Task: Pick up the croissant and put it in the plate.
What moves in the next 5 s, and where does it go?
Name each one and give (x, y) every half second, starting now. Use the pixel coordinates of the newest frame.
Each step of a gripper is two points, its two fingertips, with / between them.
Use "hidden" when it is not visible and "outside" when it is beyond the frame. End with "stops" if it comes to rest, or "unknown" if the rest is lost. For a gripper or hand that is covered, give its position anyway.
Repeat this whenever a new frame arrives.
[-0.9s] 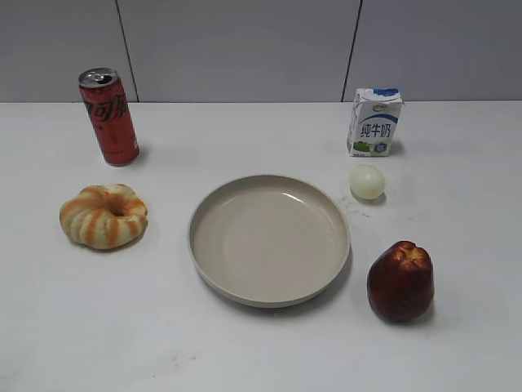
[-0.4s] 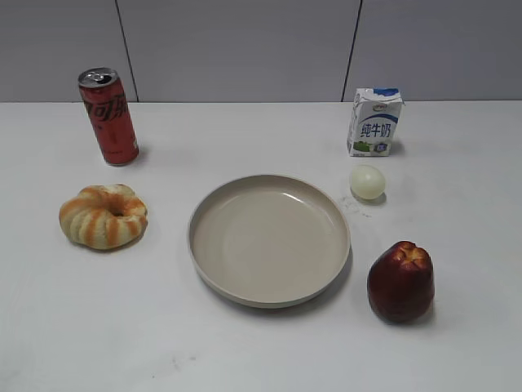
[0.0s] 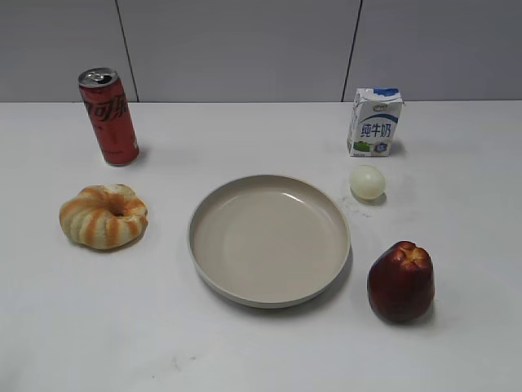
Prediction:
ring-shaped striped croissant: (104, 216) (104, 216) (104, 216) (104, 217) (109, 216) (157, 186) (244, 203) (271, 231) (268, 237) stops
robot's left gripper: outside outside (93, 191)/(136, 193) (87, 216)/(129, 221) (104, 228)/(123, 230) (125, 196)/(140, 199) (286, 200)/(300, 208) (262, 225)/(298, 252) (219, 155)/(264, 175) (8, 67)/(59, 66) outside

